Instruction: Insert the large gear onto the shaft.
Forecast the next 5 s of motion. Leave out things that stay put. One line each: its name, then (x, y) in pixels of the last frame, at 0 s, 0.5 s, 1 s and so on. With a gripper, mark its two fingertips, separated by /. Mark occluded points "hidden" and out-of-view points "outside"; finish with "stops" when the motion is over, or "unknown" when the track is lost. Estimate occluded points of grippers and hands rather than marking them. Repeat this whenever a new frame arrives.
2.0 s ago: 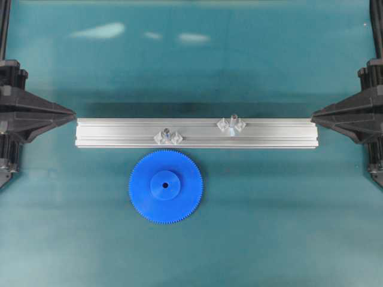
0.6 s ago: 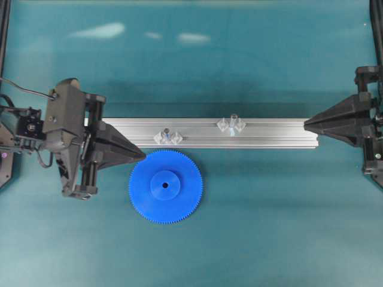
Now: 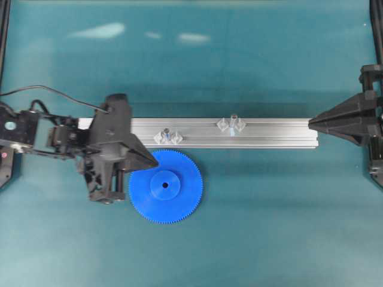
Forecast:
left gripper: (158, 163)/(158, 166) (163, 167)/(163, 170) (164, 172)/(164, 175) (165, 175)/(165, 179) (165, 178)/(165, 182) (166, 176)/(165, 189) (167, 168)/(165, 200) (167, 166)/(165, 203) stops
right gripper: (308, 123)/(308, 126) (311, 123)/(311, 126) (313, 123)/(313, 127) (314, 124)/(314, 127) stops

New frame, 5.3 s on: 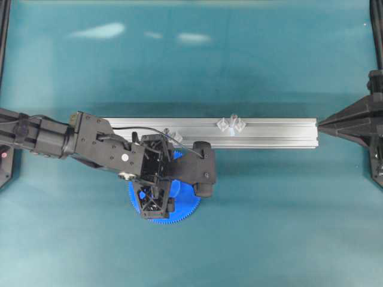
large blue gear: (166, 186) (165, 186) (164, 186) (166, 185) (175, 179) (192, 156) (212, 135) (230, 123) (235, 117) stops
left gripper: (166, 167)/(165, 204) (166, 168)/(164, 202) (165, 169)/(163, 200) (167, 170)/(165, 199) (177, 163)/(173, 193) (194, 140)/(190, 170) (215, 119)/(209, 149) (233, 107)/(227, 136) (237, 101)/(233, 130) stops

